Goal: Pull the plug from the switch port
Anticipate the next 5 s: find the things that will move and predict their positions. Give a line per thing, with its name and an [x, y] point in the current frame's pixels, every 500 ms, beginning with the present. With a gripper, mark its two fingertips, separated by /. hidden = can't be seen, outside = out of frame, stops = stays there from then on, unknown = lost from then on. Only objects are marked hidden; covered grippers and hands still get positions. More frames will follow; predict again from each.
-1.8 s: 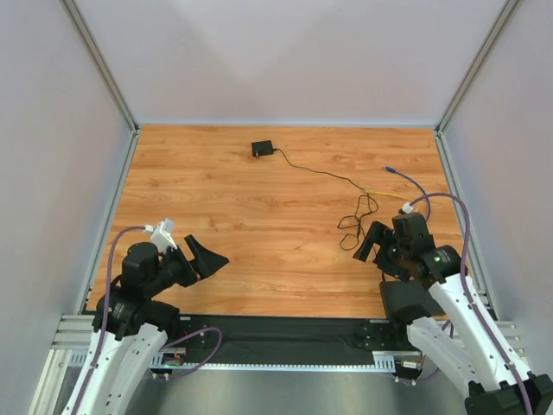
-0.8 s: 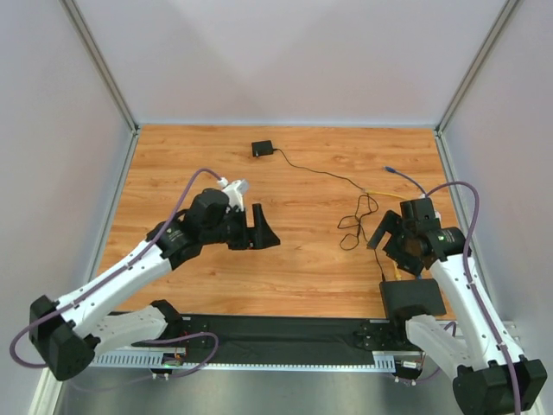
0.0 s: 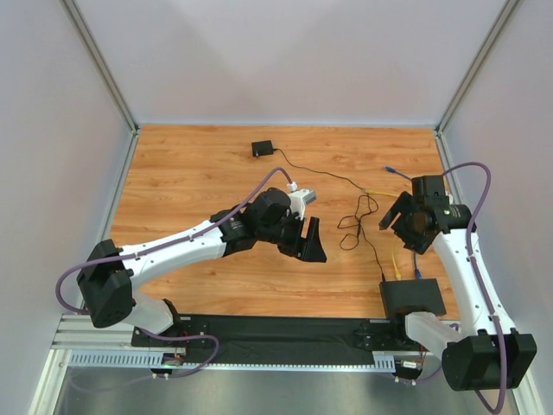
black network switch: [413, 298] [413, 298] [413, 298] [413, 298] [413, 298] [407, 289] [402, 281] stops
yellow ethernet cable: [398, 221] [398, 221] [398, 221] [398, 221] [387, 217] [381, 211] stops
blue ethernet cable: [422, 216] [422, 216] [422, 216] [422, 216] [422, 216] [416, 208] [411, 201] stops
robot's left gripper: [310, 253]/[326, 259] [312, 257]/[326, 265] [305, 260]/[320, 269] [300, 261]/[315, 270] [299, 259]/[314, 268] [298, 257]/[314, 266] [310, 257]/[324, 263] [333, 258]/[346, 261] [348, 252]/[361, 252] [353, 256]/[365, 254] [357, 256]/[368, 253]
robot's right gripper: [383, 229]/[405, 245] [395, 243]/[412, 257] [388, 248]/[407, 260] [386, 240]/[400, 247] [384, 230]/[386, 231] [375, 212]/[375, 212] [368, 210]/[388, 217] [377, 243]/[390, 249] [395, 258]/[402, 264] [404, 277]/[406, 280] [404, 277]/[404, 277]

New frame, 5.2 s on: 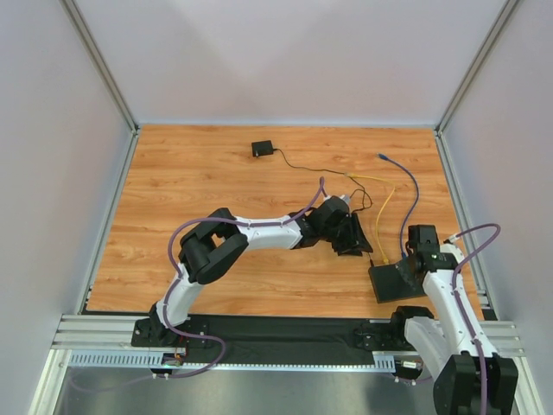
robot's left gripper: [362, 254]/[372, 250] [362, 260]/[370, 255] [366, 264]/[373, 259] [372, 264]/[377, 260] [372, 262]/[373, 262] [373, 262]/[373, 262] [373, 262]/[373, 262] [372, 261]/[372, 261] [371, 260]/[371, 260] [370, 255]/[370, 255] [364, 254]/[364, 254]
robot's right gripper: [404, 275]/[404, 275] [402, 274]/[402, 274] [402, 273]/[402, 273] [402, 273]/[402, 273] [398, 266]/[398, 267] [395, 260]/[402, 268] [397, 260]/[405, 267] [396, 261]/[405, 267] [397, 263]/[404, 267] [396, 261]/[403, 265] [391, 258]/[400, 262]

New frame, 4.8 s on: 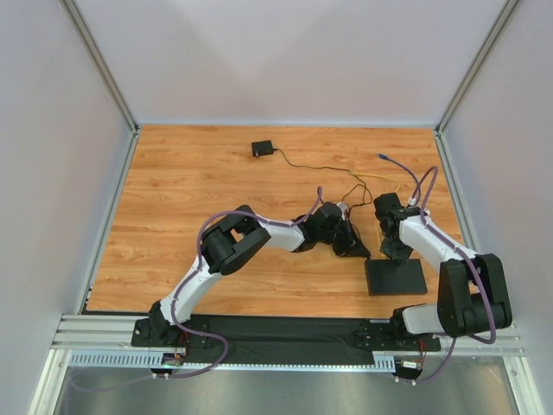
black power cord: [340, 196] [340, 196] [340, 195] [338, 195] [334, 188] [322, 189] [297, 182] [293, 175] stops
robot's left gripper: [367, 253]/[367, 253] [365, 255]/[365, 255] [364, 255]/[364, 255] [362, 254]/[362, 254] [357, 232]/[357, 232] [329, 247]/[329, 247] [264, 209]/[264, 209] [268, 187]/[268, 187] [257, 184]/[268, 181] [297, 201]/[307, 198] [349, 236]/[353, 235]
robot's right gripper: [394, 258]/[401, 262] [381, 254]/[398, 261] [371, 259]/[388, 264] [370, 259]/[382, 262] [370, 260]/[379, 262] [369, 259]/[379, 261] [368, 262]/[378, 265] [366, 261]/[378, 265] [367, 253]/[380, 258] [392, 250]/[405, 259] [394, 260]/[403, 268]

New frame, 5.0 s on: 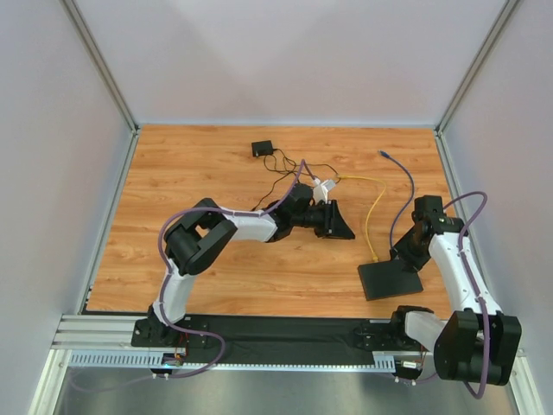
robot's left gripper: [351, 237]/[355, 237] [364, 253]/[370, 252] [367, 255]/[373, 254] [367, 259]/[373, 257] [371, 259]/[376, 257] stops

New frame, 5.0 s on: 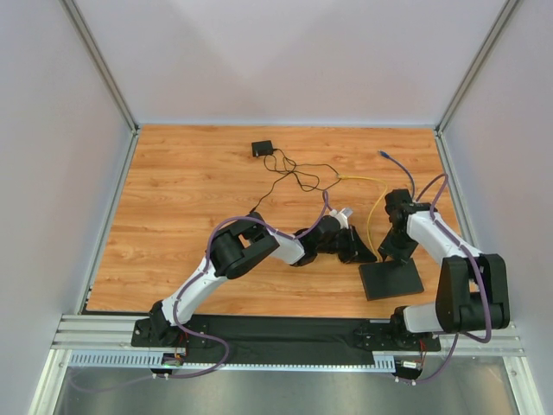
robot's left gripper: [375, 259]/[375, 259] [374, 258]/[375, 258] [374, 257]/[375, 257] [365, 248]/[365, 248] [369, 257]/[373, 255] [373, 259]/[377, 257] [375, 259]/[379, 257] [378, 259]/[378, 259] stops

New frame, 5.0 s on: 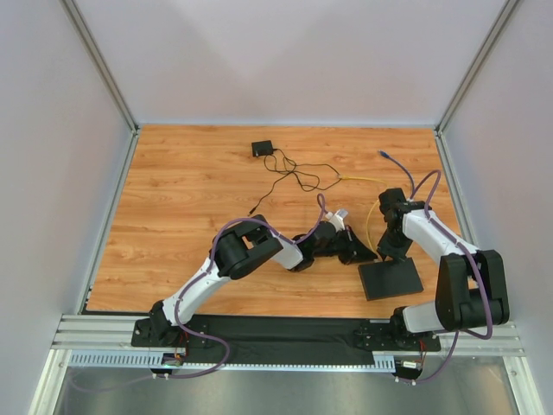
yellow ethernet cable: [374, 206] [360, 197] [350, 192] [300, 193] [242, 201] [219, 212] [225, 220] [229, 222] stops
robot's left gripper: [375, 255]/[375, 255] [359, 236]/[359, 236] [337, 233]/[337, 233] [281, 232]/[281, 232] [226, 242]/[226, 242] [205, 258]/[205, 258] [209, 273]/[213, 269] [210, 252]/[227, 241] [288, 226]/[304, 225] [367, 226]/[381, 228] [374, 241]/[387, 242]
robot's right gripper: [387, 261]/[392, 264] [387, 261]/[392, 264] [387, 260]/[392, 263] [386, 260]/[392, 263] [386, 260]/[392, 263] [385, 260]/[392, 263] [385, 260]/[392, 263] [383, 259]/[392, 263] [386, 247]/[401, 256] [408, 250]/[420, 261] [407, 257]/[419, 267]

